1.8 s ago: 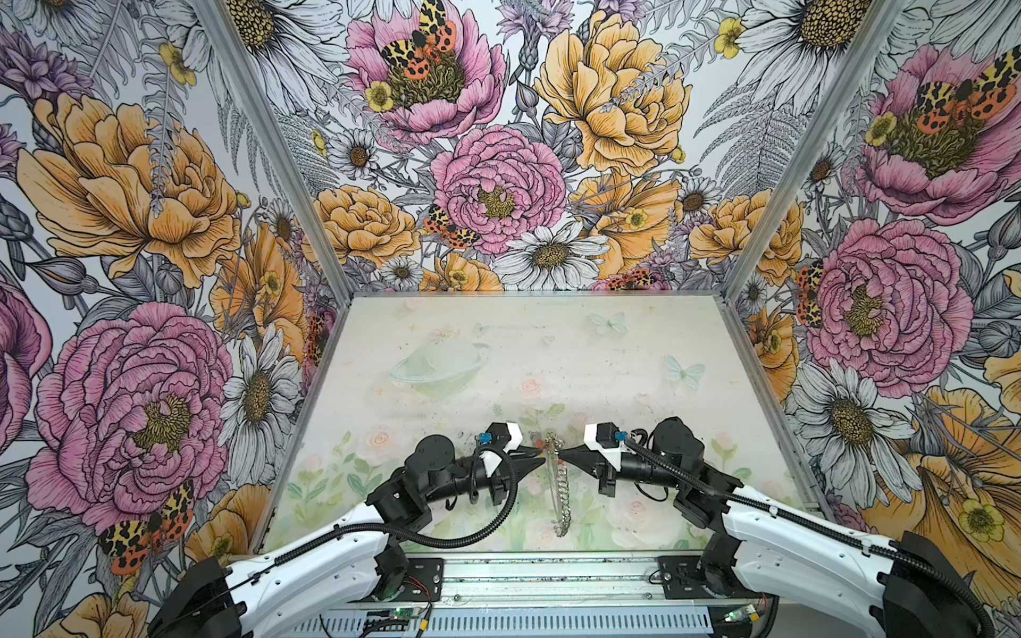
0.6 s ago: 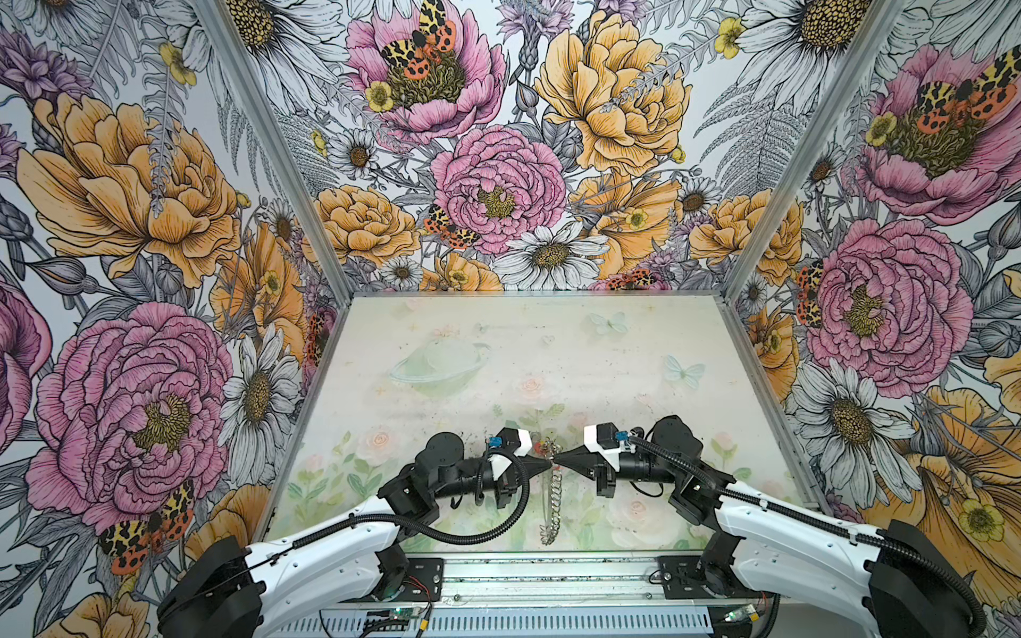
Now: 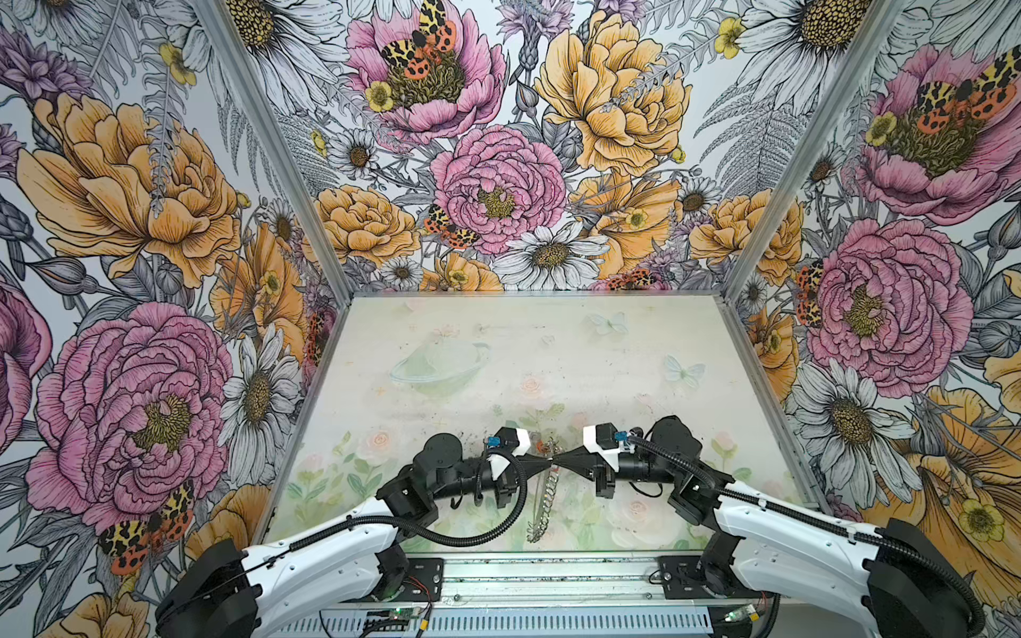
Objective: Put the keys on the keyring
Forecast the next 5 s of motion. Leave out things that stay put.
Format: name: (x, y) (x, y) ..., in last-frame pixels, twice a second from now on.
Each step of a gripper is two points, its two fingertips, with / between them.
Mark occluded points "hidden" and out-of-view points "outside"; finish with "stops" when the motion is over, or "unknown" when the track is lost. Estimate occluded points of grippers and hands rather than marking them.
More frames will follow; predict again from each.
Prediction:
metal keyring plate with small rings: (546, 493) (547, 496) (541, 474) (504, 452) (482, 444) stops
robot's left gripper: (550, 464)/(551, 465) (546, 470)/(546, 470) (527, 446)/(527, 447) (491, 420)/(491, 420) (457, 421)/(457, 421) stops
robot's right gripper: (552, 459)/(552, 459) (561, 456)/(563, 440) (564, 409)/(573, 402) (547, 426)/(557, 422) (528, 434)/(541, 429) (523, 439)/(538, 433) (533, 440)/(541, 436) (540, 435)/(542, 434) (545, 427)/(548, 426) stops

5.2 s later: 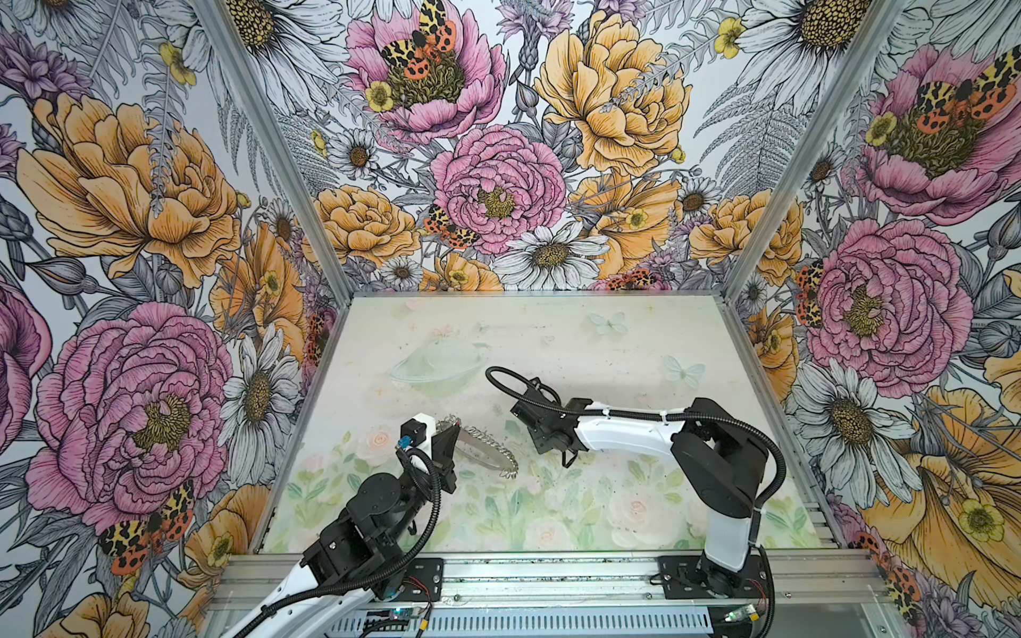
robot's right gripper: (547, 429)/(554, 426) (545, 432)/(555, 427) (552, 427)/(555, 425) (563, 421)/(565, 420) (559, 425)/(566, 422) (554, 418)/(561, 416) (556, 416)/(561, 415) (557, 418)/(557, 418) (564, 422)/(564, 422) (570, 434)/(570, 434) (571, 438)/(572, 437)

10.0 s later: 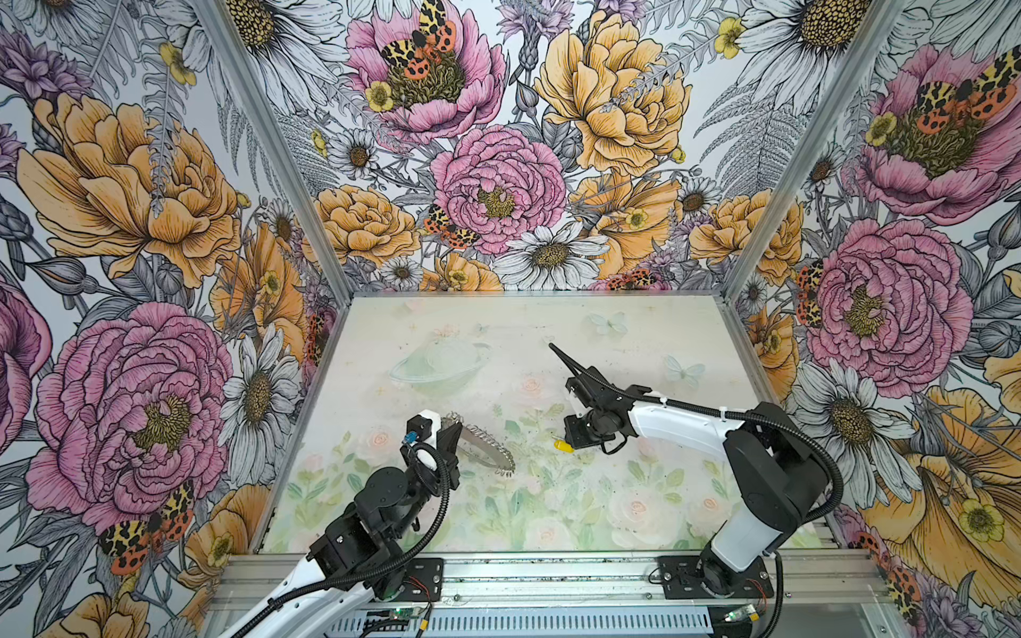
metal keyring plate with small rings: (479, 445) (480, 443) (479, 443) (480, 445) (488, 449) (509, 461) (524, 472) (539, 483) (547, 487) (550, 485) (555, 483)
key with yellow tag: (565, 443) (565, 443) (565, 443) (566, 442) hidden (575, 420) (564, 425) (550, 439) (549, 454) stops
robot's left gripper: (460, 424)/(460, 425) (460, 425)/(460, 425) (460, 425)/(460, 425) (461, 424)/(461, 424) (469, 427)/(469, 427) (496, 438)/(496, 439) (517, 446)/(517, 446) (535, 460)/(535, 460) stops
robot's right gripper: (567, 440)/(575, 438) (568, 441)/(573, 440) (568, 439)/(570, 438) (572, 429)/(572, 429) (577, 415)/(577, 415) (572, 411)/(572, 411) (564, 407)/(564, 407) (547, 428)/(547, 428) (544, 442)/(544, 442) stops

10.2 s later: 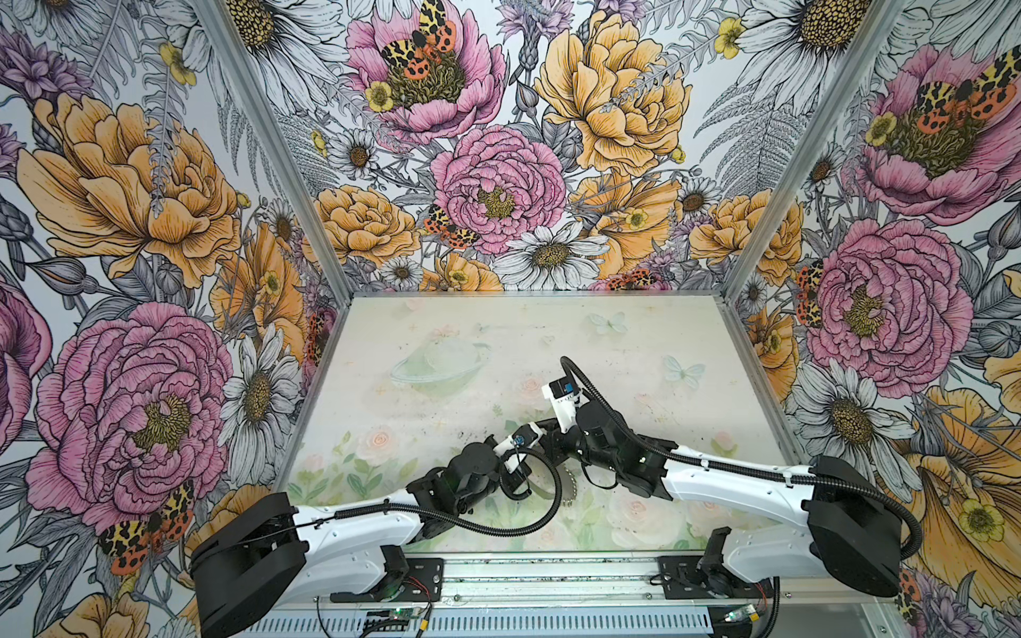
metal keyring plate with small rings: (552, 469) (546, 461) (540, 455) (542, 454) (544, 471) (544, 485) (544, 498) stops
key with yellow tag: hidden hidden hidden (533, 434) (533, 452) (534, 466) (536, 479) (538, 487) (538, 488) (543, 485) (552, 477)
robot's left gripper: (533, 440)/(533, 440) (531, 430)/(531, 430) (525, 423)/(526, 423) (531, 424)/(531, 424) (536, 445)/(536, 445) (539, 468)/(539, 469) (541, 476)/(541, 477) (541, 479)/(542, 479) (542, 480)/(542, 480) (542, 482)/(542, 482) (542, 465)/(543, 477)
robot's right gripper: (527, 430)/(527, 430) (525, 423)/(525, 423) (511, 432)/(515, 429) (533, 430)/(542, 422) (543, 439)/(550, 429) (554, 463)/(556, 458) (548, 478)/(549, 472) (546, 478)/(547, 473) (545, 481)/(545, 477) (544, 481)/(544, 481) (555, 469)/(555, 469)

